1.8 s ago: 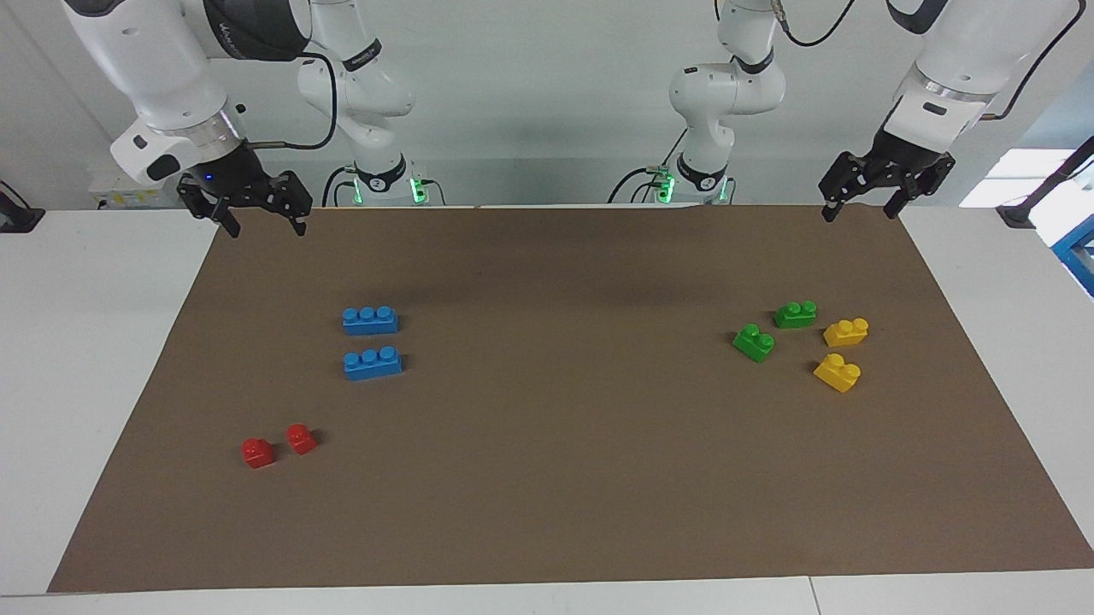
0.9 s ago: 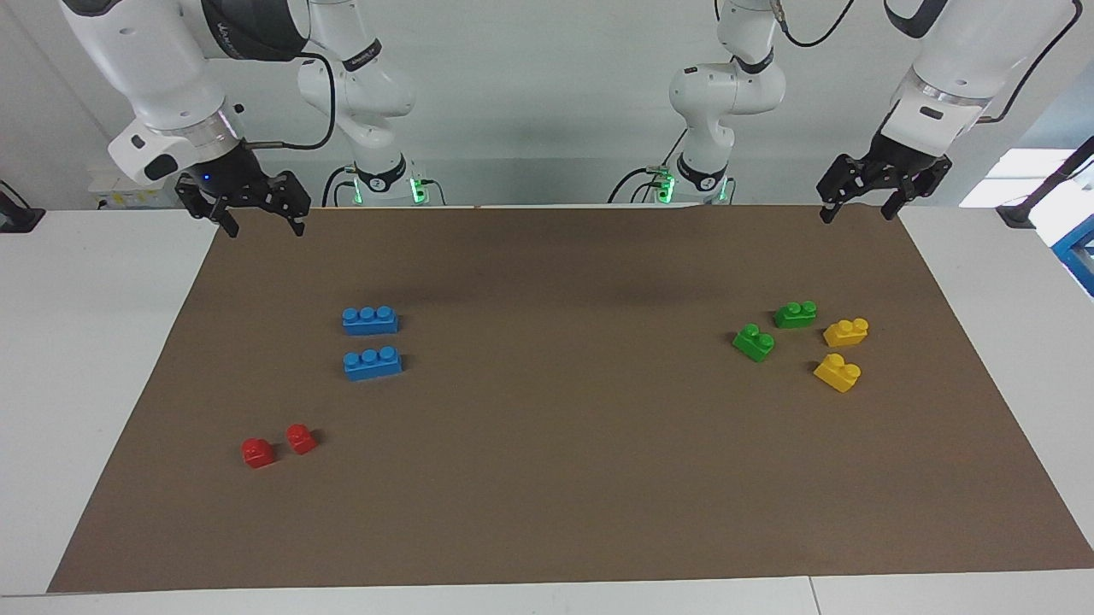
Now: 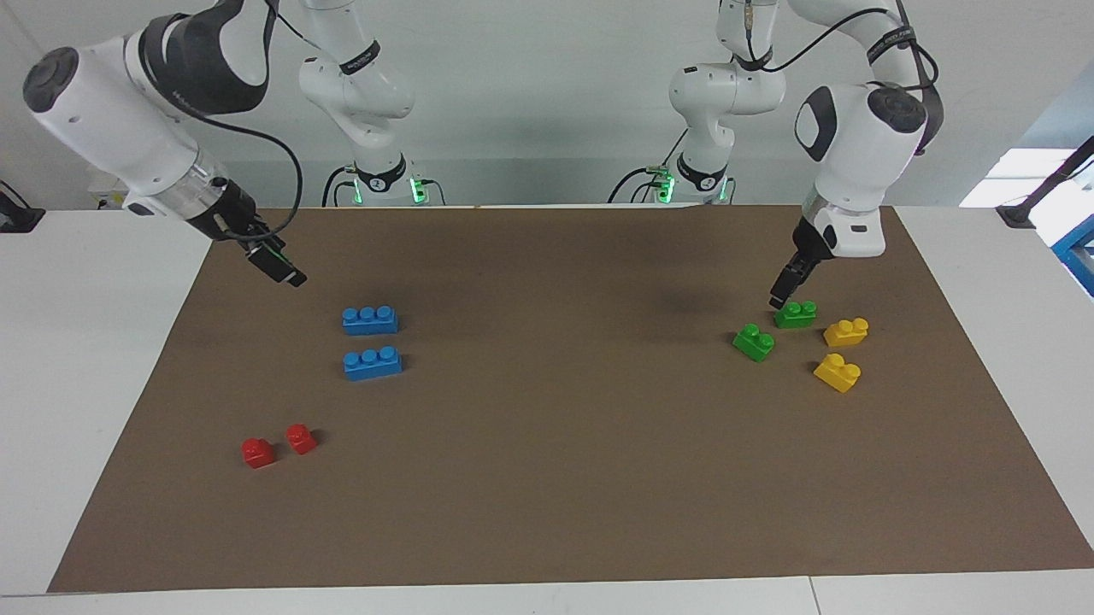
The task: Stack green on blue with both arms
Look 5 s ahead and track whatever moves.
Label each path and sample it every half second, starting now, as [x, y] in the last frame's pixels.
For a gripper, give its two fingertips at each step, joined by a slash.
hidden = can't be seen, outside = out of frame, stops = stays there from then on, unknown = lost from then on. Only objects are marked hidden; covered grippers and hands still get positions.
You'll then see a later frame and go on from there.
blue brick: [373, 362] [373, 362] [373, 362] [373, 362] [373, 362] [373, 362] [376, 361] [384, 359] [483, 317] [524, 331] [551, 343]
green brick: [754, 342] [754, 342] [754, 342] [754, 342] [752, 343] [765, 335] [747, 305] [720, 274] [692, 264] [662, 261] [628, 264]
robot's left gripper: [779, 305]/[802, 277] [761, 341]/[778, 311] [762, 356]/[778, 325] [757, 369]/[772, 338] [759, 365]/[765, 352] [773, 361]/[779, 349] [770, 325]/[772, 310] [739, 295]/[737, 279] [709, 284]/[708, 268] [687, 278]/[687, 263] [643, 281]/[643, 267]
robot's right gripper: [281, 249]/[301, 281] [305, 304]/[308, 345] [340, 333]/[341, 376] [350, 339]/[352, 382] [356, 341]/[359, 382] [357, 349]/[359, 389] [361, 358]/[363, 386] [374, 362]/[376, 377] [469, 315]/[471, 332] [527, 328]/[526, 344] [541, 342]/[540, 357]

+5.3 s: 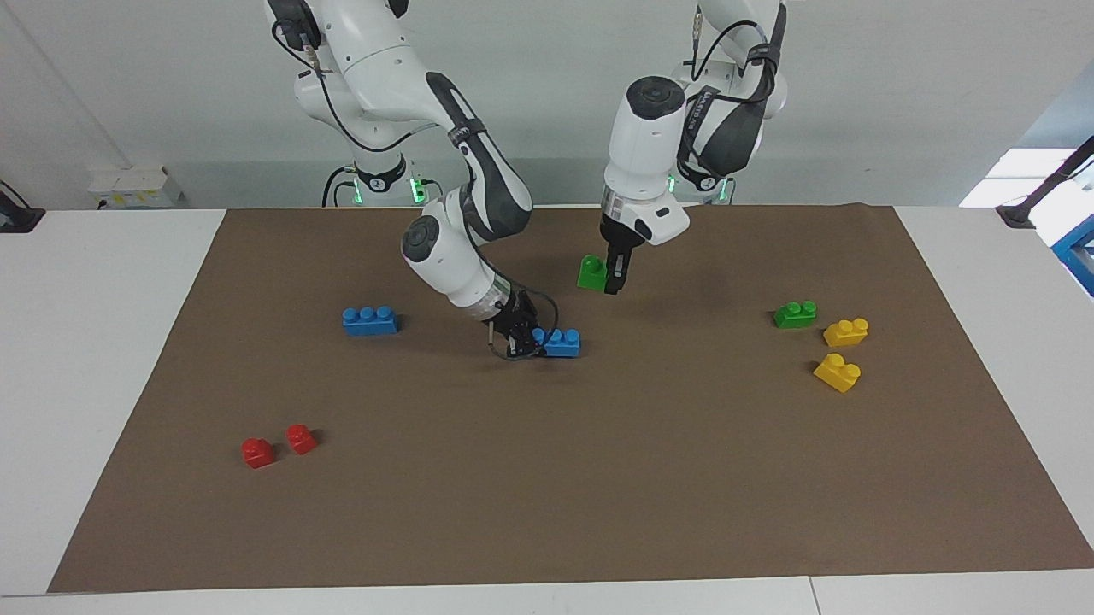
green brick: [597, 273] [578, 301] [573, 311] [570, 314] stops
robot's left gripper: [612, 293]/[613, 279] [592, 319]/[593, 305] [587, 329]/[588, 316] [581, 331]/[582, 318] [583, 331]/[583, 318] [584, 335]/[584, 322] [583, 336]/[583, 323] [583, 344]/[583, 309] [583, 343]/[583, 308] [667, 345]/[664, 306] [674, 333]/[670, 296]
robot's right gripper: [543, 339]/[543, 354] [548, 333]/[549, 347] [547, 333]/[549, 347] [549, 331]/[551, 345] [549, 331]/[551, 345] [549, 331]/[551, 345] [549, 331]/[551, 345] [544, 319]/[548, 352] [525, 311]/[531, 347] [444, 299]/[460, 332] [350, 285]/[393, 300]

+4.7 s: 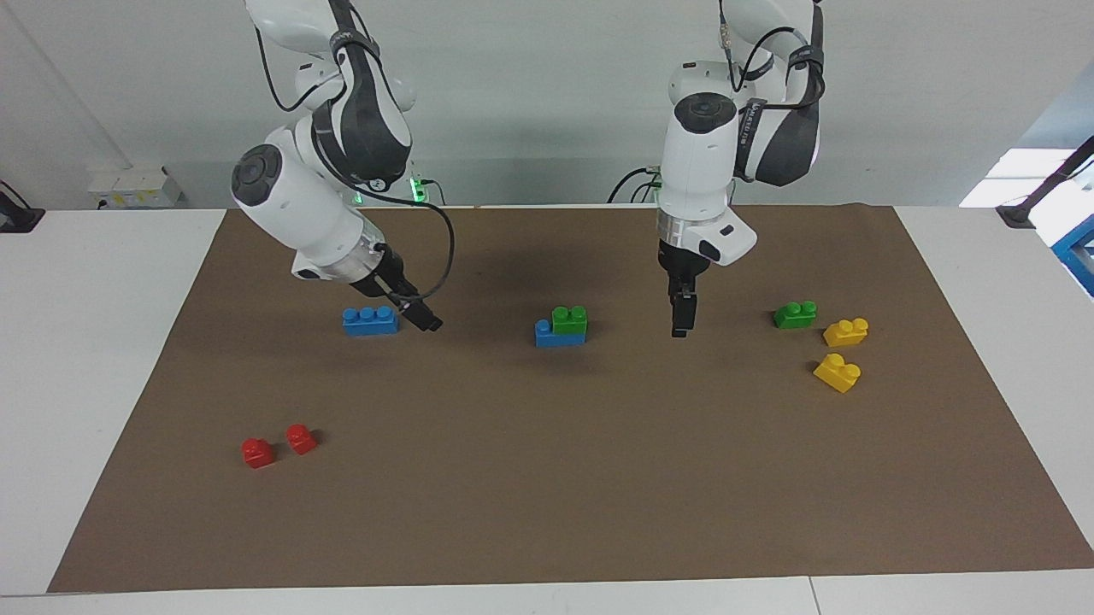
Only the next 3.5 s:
robot's left gripper: [680, 335]/[675, 297] [681, 334]/[676, 296] [724, 316]/[723, 278] [790, 283]/[813, 250] [839, 251]/[885, 236] [842, 224]/[892, 213] [828, 222]/[881, 214] [827, 215]/[880, 207]
robot's right gripper: [413, 296]/[436, 326] [320, 273]/[369, 283] [277, 223]/[338, 223] [269, 214]/[330, 215] [263, 214]/[323, 216] stops

